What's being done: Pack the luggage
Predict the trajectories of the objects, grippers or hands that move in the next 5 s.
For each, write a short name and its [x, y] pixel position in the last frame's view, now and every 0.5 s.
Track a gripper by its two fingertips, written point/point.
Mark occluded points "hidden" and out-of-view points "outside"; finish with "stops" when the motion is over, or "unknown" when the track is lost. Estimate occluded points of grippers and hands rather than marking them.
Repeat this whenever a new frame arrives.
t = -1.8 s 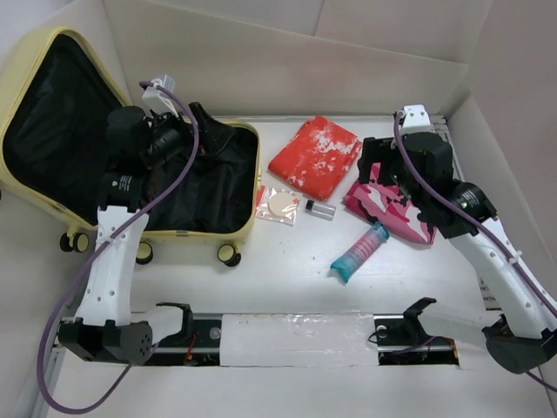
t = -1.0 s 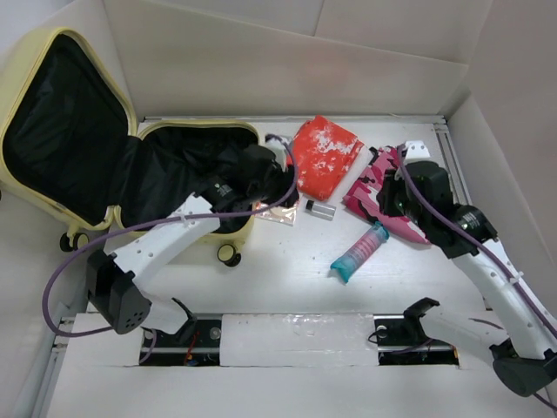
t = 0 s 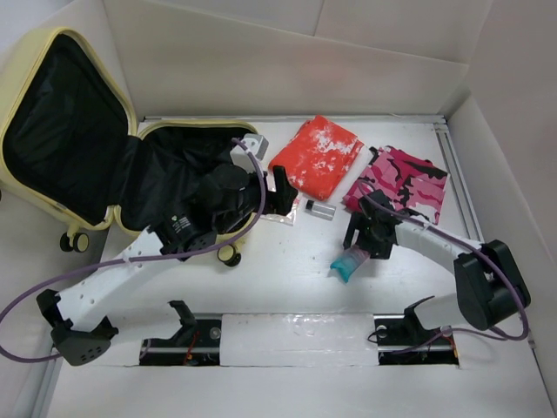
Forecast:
teal and pink tube: [359, 252] [341, 249] [245, 201] [230, 202] stops
powder puff in clear packet: [278, 205] [278, 205] [278, 205] [278, 205] [278, 205] [278, 203] [283, 191] [225, 187] [176, 196] [169, 206] [169, 206]
robot's left gripper: [267, 184]/[296, 191] [214, 144]/[240, 137] [198, 117]/[223, 110] [192, 134]/[219, 124] [204, 167]/[228, 159] [218, 181]/[241, 175] [218, 168]/[241, 163] [202, 126]/[228, 121] [203, 136]/[229, 131] [211, 148]/[236, 143] [215, 164]/[239, 159]
robot's right gripper: [345, 247]/[370, 256] [334, 240]/[348, 244] [227, 185]/[240, 184] [206, 191]/[230, 189] [283, 177]/[295, 177] [285, 208]/[302, 208] [300, 209]/[300, 209] [263, 166]/[265, 166] [297, 181]/[315, 181] [314, 204]/[336, 199] [315, 218]/[333, 213]

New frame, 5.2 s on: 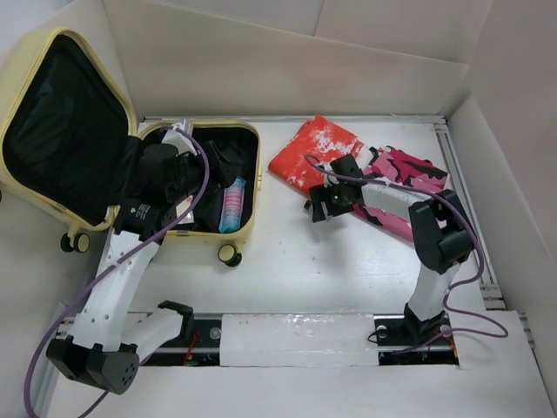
small clear bottle with black cap: [319, 210] [311, 213] [275, 185] [216, 213] [202, 214] hidden hidden hidden hidden [199, 214] [199, 214]
red and white folded cloth: [317, 157] [317, 157] [317, 157] [317, 157] [317, 157] [317, 157] [317, 157] [317, 157] [319, 153] [326, 139] [269, 110]
robot's left gripper: [216, 175]/[239, 169] [212, 177]/[236, 172] [207, 162]/[230, 156] [205, 160]/[227, 152] [204, 161]/[226, 152] [284, 168]/[312, 160] [292, 194]/[312, 177] [300, 198]/[312, 178] [312, 185]/[314, 179] [318, 157]/[321, 154] [256, 78]/[258, 76]
robot's right gripper: [314, 220]/[332, 215] [311, 217]/[315, 215] [274, 192]/[282, 188] [213, 219]/[220, 218] [223, 191]/[240, 190] [345, 178]/[364, 181] [365, 204]/[384, 206] [361, 222]/[380, 220] [365, 228]/[384, 224] [377, 221]/[396, 217] [367, 210]/[387, 206]

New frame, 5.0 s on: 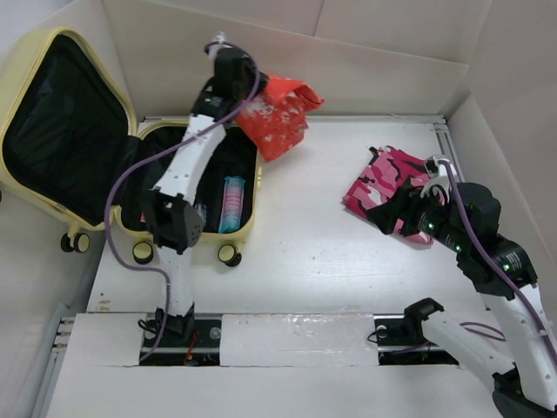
red and white folded cloth: [275, 113] [214, 89] [210, 136] [209, 168] [204, 175] [200, 177] stops
pink camouflage folded cloth: [399, 194] [399, 194] [399, 194] [399, 194] [399, 194] [399, 194] [399, 194] [397, 194] [357, 199] [344, 201] [350, 188]
robot's left gripper: [263, 79]/[266, 76] [192, 49]/[194, 47] [194, 143]/[196, 140] [198, 191]/[200, 189] [172, 205]/[187, 186] [323, 187]/[347, 182] [372, 232]/[391, 226] [375, 217]/[379, 215] [317, 214]/[320, 212] [298, 231]/[314, 222] [322, 211]/[324, 209]
robot's right gripper: [367, 210]/[387, 207] [355, 200]/[375, 197] [355, 201]/[374, 198] [355, 205]/[374, 202] [353, 206]/[378, 203] [373, 174]/[401, 177] [397, 158]/[426, 163] [385, 172]/[412, 175] [377, 184]/[403, 186] [371, 185]/[397, 188] [373, 186]/[399, 188]

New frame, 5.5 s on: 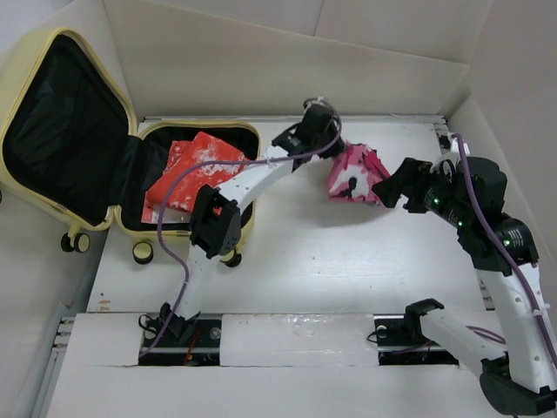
pale yellow suitcase: [129, 152] [129, 152] [129, 152] [129, 152] [129, 152] [129, 152] [129, 152] [129, 152] [129, 152] [131, 152] [148, 152]
pink camouflage folded cloth: [357, 172] [302, 141] [252, 157] [207, 172] [205, 180] [205, 181] [199, 184] stops
robot's left gripper: [343, 149]/[346, 147] [216, 95]/[218, 93] [181, 118]/[183, 116] [187, 189]/[189, 187] [171, 215]/[184, 198] [187, 182]/[189, 180] [191, 195]/[194, 188] [72, 184]/[84, 154] [32, 206]/[48, 172] [22, 191]/[27, 177] [89, 182]/[91, 179]
robot's right gripper: [375, 185]/[401, 187] [377, 182]/[404, 185] [370, 179]/[396, 181] [368, 183]/[394, 185] [364, 186]/[389, 188] [365, 195]/[367, 195] [360, 204]/[361, 203] [330, 223]/[333, 221] [313, 244]/[321, 232] stops

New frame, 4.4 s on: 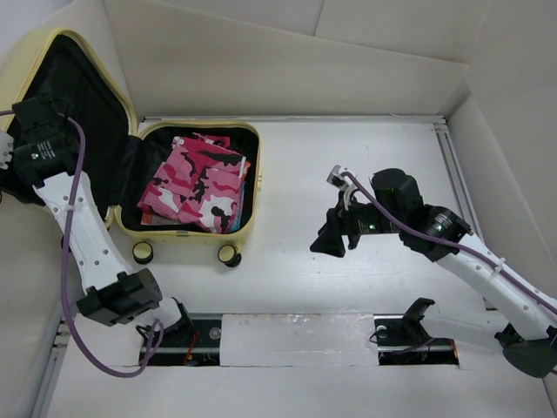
pale yellow suitcase: [129, 152] [146, 152] [175, 167] [188, 174] [188, 174] [214, 177] [262, 180] [288, 181] [293, 180] [293, 180] [287, 179]
robot's left gripper: [23, 198]/[31, 179] [64, 182]/[66, 178] [191, 204]/[218, 196] [173, 108]/[180, 101] [94, 141]/[96, 135] [134, 180]/[136, 175] [197, 193]/[200, 190] [224, 221]/[229, 218] [196, 170]/[221, 157] [202, 111]/[214, 98] [228, 157]/[239, 147]
robot's right gripper: [310, 247]/[318, 233] [311, 247]/[319, 233] [298, 243]/[309, 232] [305, 218]/[305, 218] [278, 190]/[278, 190] [281, 185]/[281, 185] [346, 165]/[346, 165] [329, 126]/[329, 126] [343, 84]/[351, 84] [391, 195]/[391, 195] [358, 211]/[358, 211]

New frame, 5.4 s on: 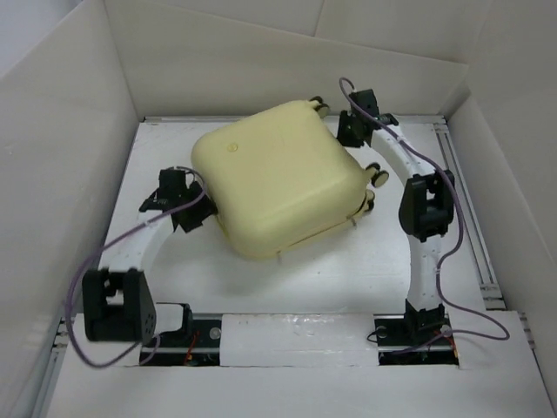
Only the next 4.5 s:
pale yellow suitcase: [282, 178] [279, 178] [280, 178] [281, 178] [282, 178] [281, 178] [280, 178] [285, 176] [294, 175] [310, 174]
robot's left gripper: [203, 220]/[217, 210] [180, 160]/[202, 147] [165, 208]/[180, 191] [188, 183]/[196, 167] [184, 177]/[191, 166] [211, 243]/[217, 236] [227, 240]/[234, 232] [230, 231]/[234, 228] [277, 241]/[279, 240] [300, 239]/[301, 239]
robot's right gripper: [335, 144]/[342, 145] [350, 131]/[353, 131] [328, 243]/[333, 241] [318, 242]/[328, 238] [313, 250]/[324, 243] [308, 249]/[312, 245] [305, 248]/[309, 245] [302, 246]/[302, 246] [336, 248]/[336, 248] [326, 265]/[326, 265]

